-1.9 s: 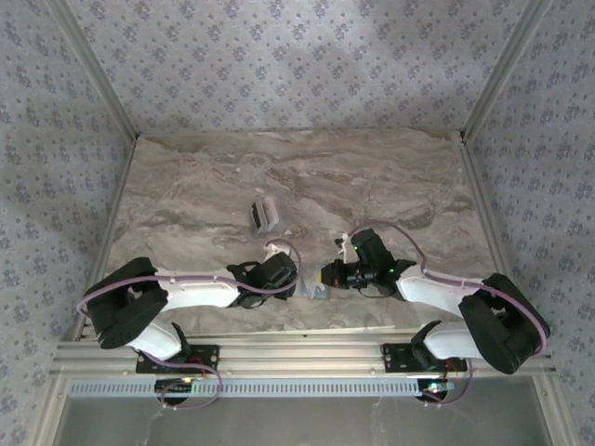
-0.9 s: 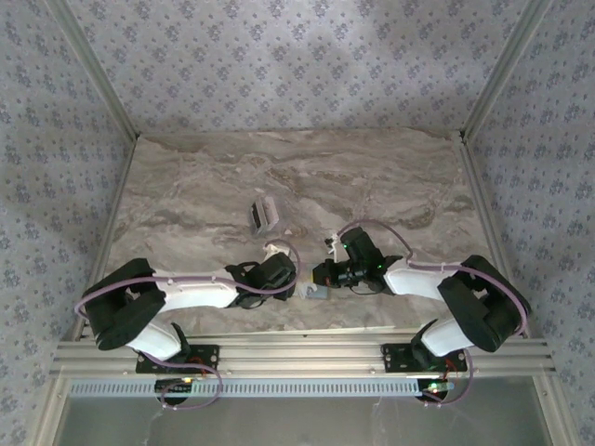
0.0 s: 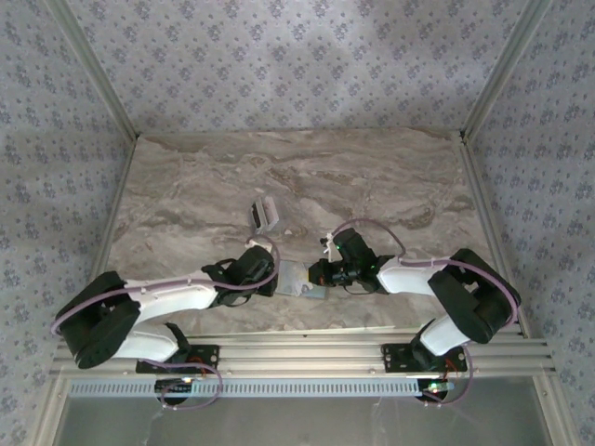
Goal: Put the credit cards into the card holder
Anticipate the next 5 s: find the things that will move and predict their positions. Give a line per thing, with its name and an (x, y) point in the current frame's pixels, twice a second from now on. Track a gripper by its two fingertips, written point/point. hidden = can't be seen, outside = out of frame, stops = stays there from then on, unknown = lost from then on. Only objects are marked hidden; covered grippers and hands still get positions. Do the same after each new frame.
robot's left gripper: (268, 277)/(274, 278) (272, 280)/(276, 280) (272, 280)/(277, 281) (272, 280)/(278, 281) (269, 283)/(275, 284) (269, 284)/(276, 285) (269, 282)/(277, 283) (276, 284)/(284, 285) (273, 276)/(280, 277) stops
robot's right gripper: (307, 277)/(308, 277) (305, 272)/(306, 272) (300, 274)/(301, 274) (297, 278)/(298, 278) (292, 279)/(297, 279) (288, 283)/(308, 282) (310, 274)/(328, 271) (325, 261)/(337, 260) (326, 281)/(336, 281) (327, 276)/(338, 275) (322, 276)/(335, 273)

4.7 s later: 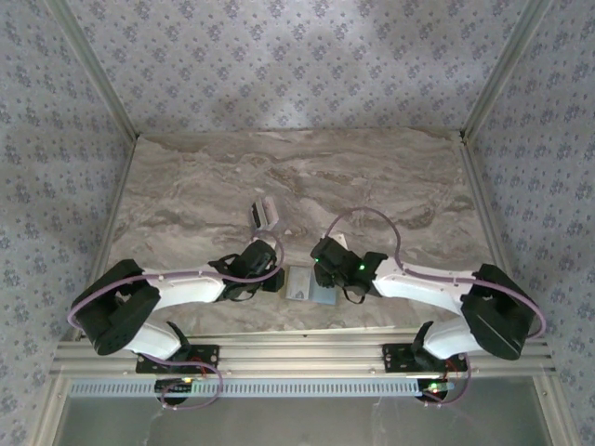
robot's left gripper: (274, 276)/(281, 276) (274, 275)/(281, 276) (275, 275)/(282, 276) (276, 274)/(284, 275) (277, 274)/(285, 275) (265, 277)/(275, 278) (242, 267)/(254, 265) (234, 250)/(246, 245) (237, 233)/(247, 227) (245, 227)/(253, 221) (247, 225)/(256, 219)
robot's right gripper: (321, 271)/(333, 269) (323, 278)/(334, 275) (328, 275)/(328, 275) (327, 271)/(328, 271) (307, 267)/(307, 267) (289, 268)/(297, 266) (276, 249)/(291, 245) (268, 213)/(285, 210) (264, 210)/(279, 207) (262, 210)/(276, 207) (260, 211)/(271, 209)

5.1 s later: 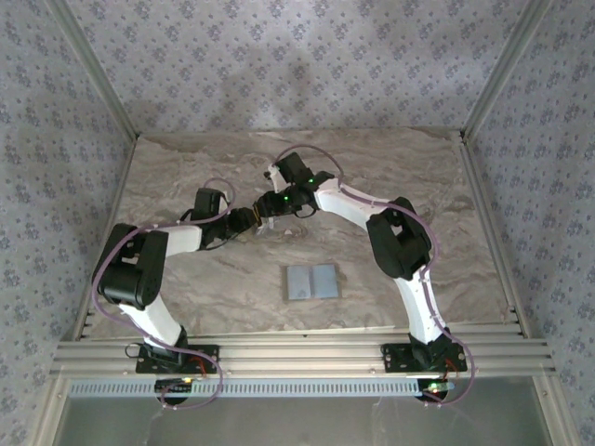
pale pink credit card: (269, 213) (269, 213) (269, 213) (269, 211) (277, 203) (300, 207) (319, 247) (322, 277) (319, 280) (316, 281) (313, 281)
robot's left gripper: (247, 225)/(256, 219) (247, 225)/(255, 219) (248, 225)/(256, 219) (248, 225)/(256, 219) (247, 223)/(255, 217) (249, 229)/(262, 224) (270, 265)/(288, 267) (275, 271)/(292, 276) stops
robot's right gripper: (260, 212)/(271, 210) (262, 210)/(270, 210) (264, 210)/(270, 209) (266, 208)/(270, 208) (277, 204)/(278, 204) (298, 198)/(299, 198) (325, 247)/(326, 247) (328, 276)/(328, 276) (326, 278)/(326, 278) (321, 279)/(322, 280) (319, 280)/(319, 280)

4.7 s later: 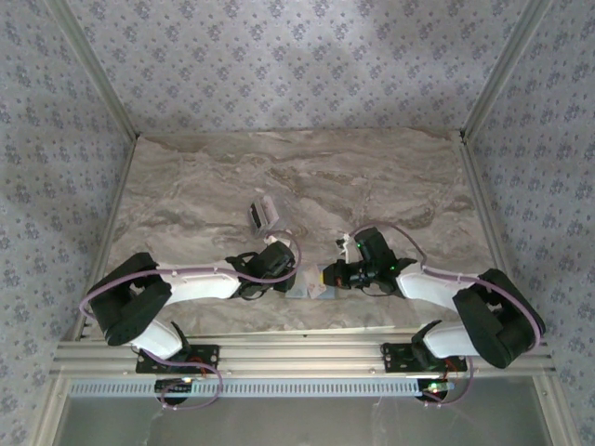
pale pink credit card: (315, 281) (311, 282) (307, 282) (303, 282) (300, 282) (298, 282) (297, 282) (300, 282) hidden hidden hidden
robot's left gripper: (276, 271)/(290, 275) (277, 272)/(290, 275) (278, 273)/(292, 276) (277, 277)/(290, 280) (279, 284)/(281, 285) (280, 286)/(282, 286) (280, 286)/(283, 286) (281, 285)/(284, 285) (283, 284)/(287, 284) (286, 282)/(289, 283) (289, 281)/(292, 281)
robot's right gripper: (320, 279)/(321, 279) (317, 279)/(318, 280) (313, 278)/(314, 279) (313, 282)/(314, 282) (312, 283)/(313, 283) (307, 285)/(310, 285) (301, 285)/(306, 285) (300, 285)/(314, 284) (324, 280)/(351, 278) (350, 280)/(354, 280) (320, 268)/(320, 267)

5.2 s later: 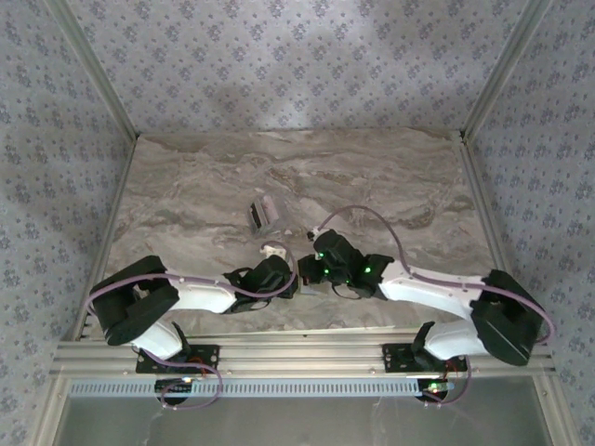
olive card holder with clear blue sleeves: (313, 277) (312, 274) (311, 272) (313, 272) (313, 272) (311, 271) (311, 271) hidden hidden (330, 276) (330, 276)
robot's left gripper: (290, 279)/(295, 280) (271, 290)/(280, 291) (249, 288)/(261, 289) (275, 266)/(288, 269) (288, 266)/(297, 268) (287, 270)/(295, 272) (285, 270)/(293, 272) (260, 275)/(275, 276) (248, 274)/(266, 274) (243, 274)/(261, 273) (284, 269)/(303, 272)
robot's right gripper: (300, 266)/(300, 266) (279, 264)/(290, 263) (288, 253)/(303, 251) (318, 271)/(324, 271) (311, 277)/(328, 275) (311, 276)/(328, 275) (306, 274)/(309, 274) (347, 264)/(349, 264) (334, 275)/(343, 271) (299, 279)/(320, 269) (332, 264)/(345, 259)

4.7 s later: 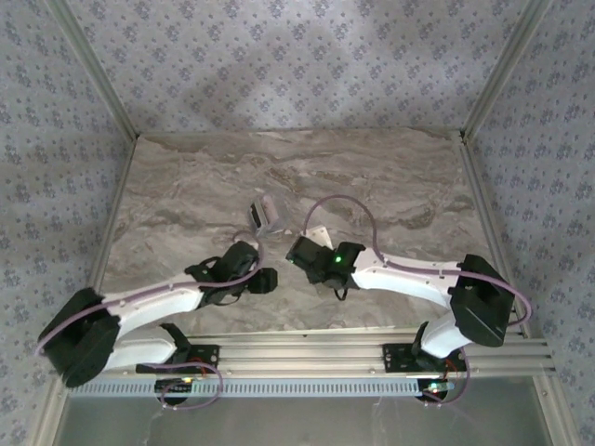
robot's left gripper: (254, 277)/(273, 278) (292, 266)/(312, 268) (296, 264)/(315, 267) (298, 263)/(317, 268) stops
robot's right gripper: (314, 266)/(332, 259) (334, 263)/(346, 259) (343, 262)/(345, 262) (345, 265)/(345, 264) (336, 263)/(346, 261) (339, 264)/(345, 263) (342, 264)/(343, 263) (339, 263)/(340, 263) (335, 266)/(336, 266) stops

